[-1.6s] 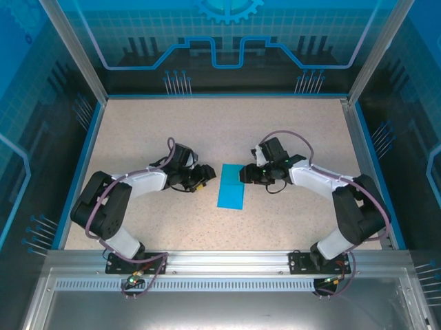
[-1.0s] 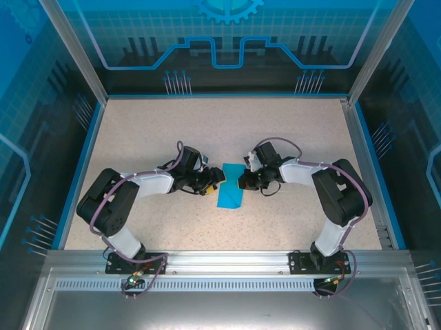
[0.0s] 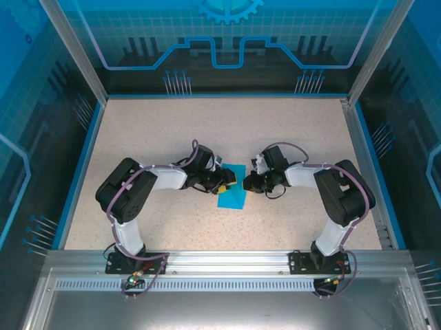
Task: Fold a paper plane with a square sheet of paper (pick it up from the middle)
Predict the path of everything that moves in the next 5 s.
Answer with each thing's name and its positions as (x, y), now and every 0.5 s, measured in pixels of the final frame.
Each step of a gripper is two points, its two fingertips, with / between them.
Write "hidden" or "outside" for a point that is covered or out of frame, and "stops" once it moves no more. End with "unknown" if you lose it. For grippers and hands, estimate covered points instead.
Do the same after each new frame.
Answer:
blue sheet of paper: (232, 186) (218, 174) (203, 163) (187, 153) (192, 162) (206, 168) (208, 171) (210, 174) (210, 174) (215, 178) (221, 181)
robot's left gripper: (227, 182)/(235, 182) (230, 183)/(232, 183) (219, 160)/(221, 161) (191, 149)/(192, 150) (198, 161)/(199, 163) (209, 168)/(213, 174) (217, 155)/(232, 163) (175, 179)/(189, 178) (162, 182)/(184, 179) (171, 179)/(191, 176) (199, 183)/(207, 184)
robot's right gripper: (244, 185)/(245, 186) (248, 171)/(258, 174) (263, 166)/(279, 172) (272, 171)/(290, 177) (278, 171)/(296, 179) (279, 172)/(297, 180) (274, 169)/(292, 176) (210, 161)/(225, 162) (195, 167)/(209, 167) (210, 184)/(222, 179) (224, 177)/(230, 178)

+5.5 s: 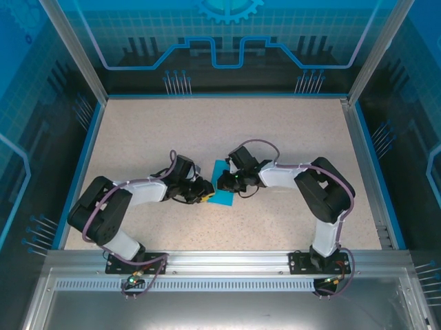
blue sheet of paper: (223, 183) (223, 183) (223, 184) (223, 184) (223, 184) (222, 184) (218, 187) (213, 192) stops
robot's left gripper: (209, 192)/(212, 192) (208, 196)/(210, 196) (208, 197)/(209, 197) (209, 188)/(214, 188) (215, 177)/(219, 178) (212, 179)/(216, 180) (204, 187)/(208, 187) stops
robot's right gripper: (218, 184)/(220, 185) (215, 188)/(217, 188) (223, 183)/(225, 183) (234, 167)/(244, 172) (229, 190)/(240, 195) (225, 193)/(236, 199) (223, 195)/(235, 201) (211, 204)/(223, 208) (214, 204)/(226, 208) (216, 205)/(227, 209) (211, 203)/(222, 207)

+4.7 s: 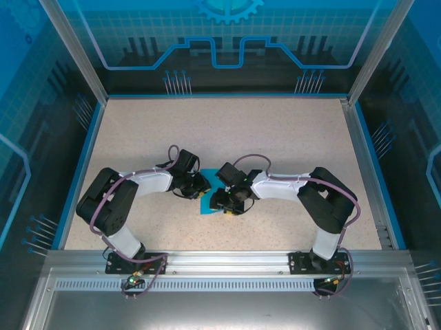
robot's left gripper: (201, 189)/(206, 189) (201, 189)/(206, 189) (201, 188)/(207, 188) (212, 178)/(218, 178) (210, 184)/(215, 184) (210, 185)/(214, 185) (209, 184)/(214, 184) (205, 183)/(210, 183) (205, 183)/(210, 184) (205, 184)/(210, 184) (193, 174)/(198, 173)
robot's right gripper: (213, 204)/(224, 209) (213, 203)/(222, 207) (223, 204)/(223, 204) (237, 202)/(237, 202) (233, 201)/(235, 202) (227, 196)/(228, 197) (217, 195)/(217, 195) (215, 195)/(216, 195) (215, 196)/(216, 196) (215, 196)/(216, 197) (209, 195)/(216, 197)

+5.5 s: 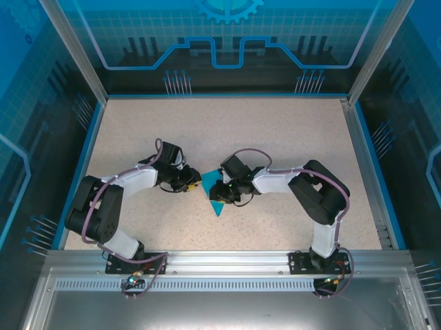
robot's left gripper: (193, 182)/(198, 181) (204, 187)/(207, 187) (208, 194)/(209, 194) stops
robot's right gripper: (211, 196)/(216, 197) (214, 197)/(215, 197) (215, 197)/(215, 197) (215, 196)/(215, 197) (215, 206)/(215, 206) (217, 211)/(218, 211) (217, 211)/(218, 211) (215, 197)/(215, 197) (221, 197)/(221, 197) (224, 190)/(224, 190) (229, 185)/(229, 185)

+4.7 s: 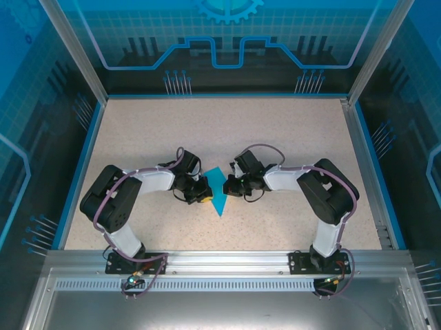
robot's left gripper: (208, 196)/(208, 196) (208, 196)/(209, 196) (208, 196)/(208, 196) (209, 194)/(209, 194) (212, 182)/(214, 183) (207, 195)/(211, 197) (207, 196)/(210, 197) (212, 201)/(214, 201) (213, 207)/(215, 207) stops
robot's right gripper: (225, 189)/(225, 189) (230, 184)/(230, 184) (224, 169)/(225, 169) (220, 170)/(220, 170) (233, 172)/(235, 172) (238, 188)/(240, 189) (226, 195)/(228, 195) (219, 192)/(220, 193) (220, 192)/(221, 192) (220, 195)/(221, 195) (219, 199)/(220, 200)

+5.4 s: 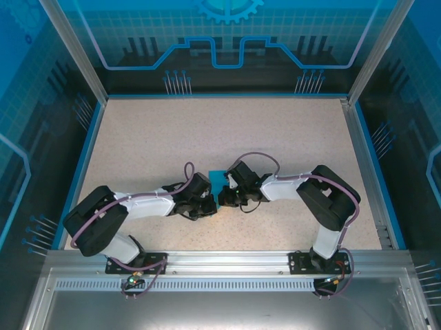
blue sheet of paper: (220, 189) (221, 188) (221, 187) (221, 187) (221, 188) (221, 187) (221, 187) (220, 186) (220, 186) (226, 184) (233, 183)
robot's left gripper: (211, 207)/(212, 207) (211, 207)/(212, 208) (213, 206)/(214, 207) (213, 206)/(214, 207) (213, 206)/(214, 206) (214, 205)/(215, 205) (218, 198)/(220, 198) (217, 203)/(218, 203) (216, 206)/(217, 207) (212, 212)/(214, 212) (204, 200)/(211, 202)
robot's right gripper: (219, 199)/(220, 200) (221, 198)/(221, 198) (235, 181)/(236, 181) (225, 196)/(226, 196) (223, 192)/(223, 192) (222, 193)/(223, 193) (224, 192)/(224, 192) (224, 192)/(224, 192) (224, 192)/(224, 192) (224, 192)/(224, 192) (236, 187)/(237, 187)

